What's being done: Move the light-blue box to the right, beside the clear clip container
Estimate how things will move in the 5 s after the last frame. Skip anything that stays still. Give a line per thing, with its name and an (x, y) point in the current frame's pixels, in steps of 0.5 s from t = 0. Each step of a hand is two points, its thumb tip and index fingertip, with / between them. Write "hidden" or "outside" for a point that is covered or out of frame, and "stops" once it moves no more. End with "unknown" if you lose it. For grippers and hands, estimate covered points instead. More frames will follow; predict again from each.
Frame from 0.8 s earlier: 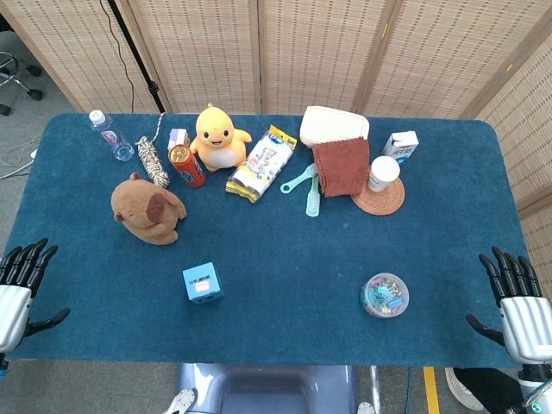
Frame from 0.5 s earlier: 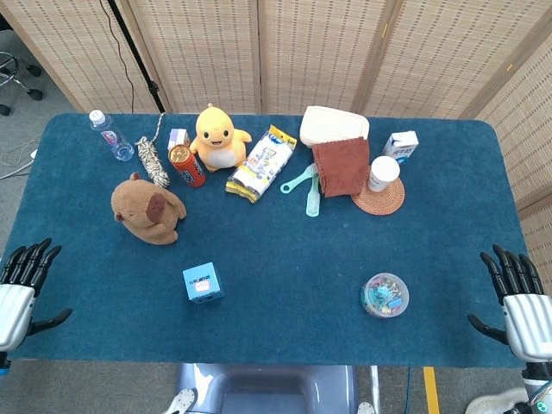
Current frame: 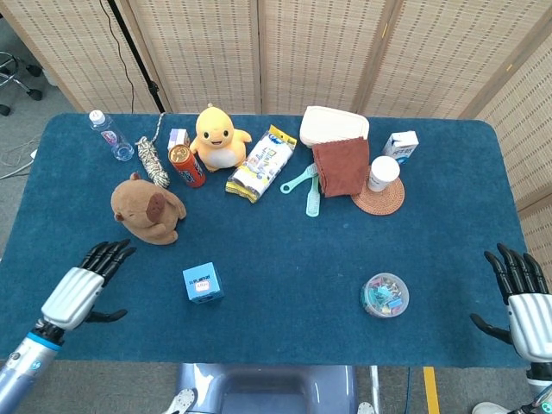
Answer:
light-blue box: (204, 283) (204, 283) (205, 285) (241, 276) (281, 269) (289, 265) stops
left robot hand: (127, 311)/(135, 248) (183, 310)/(204, 253) (204, 305)/(217, 270) (241, 296)/(255, 261) (279, 287)/(296, 255) (273, 281)/(297, 233) (188, 265)/(201, 204) (94, 270)/(81, 203) (64, 279)/(41, 211) stops
right robot hand: (471, 315)/(485, 252) (469, 315)/(483, 252) (472, 313)/(486, 250) (474, 312)/(492, 249) (476, 312)/(492, 248) (473, 313)/(486, 249) (447, 312)/(447, 249) (388, 315)/(365, 257) (329, 306)/(291, 256) (305, 287)/(262, 245) (297, 280)/(266, 244)

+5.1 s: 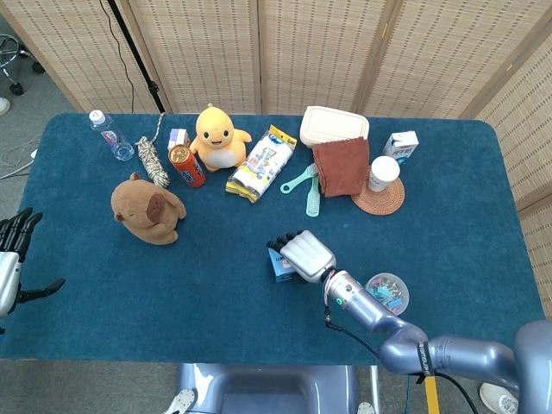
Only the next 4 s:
light-blue box: (285, 262) (331, 214) (355, 225) (372, 236) (375, 247) (376, 252) stops
left robot hand: (65, 280)/(42, 213) (72, 285)/(55, 218) (75, 284)/(60, 218) (77, 283)/(63, 218) (78, 283)/(64, 217) (78, 283)/(64, 217) (78, 285)/(64, 218) (73, 293)/(55, 228) (68, 300)/(48, 235)
right robot hand: (296, 279)/(268, 245) (336, 233)/(314, 197) (360, 241)/(339, 205) (376, 251)/(356, 215) (379, 260)/(359, 227) (382, 268)/(358, 231) (379, 279)/(349, 230) (415, 283)/(400, 228) (443, 285)/(441, 226)

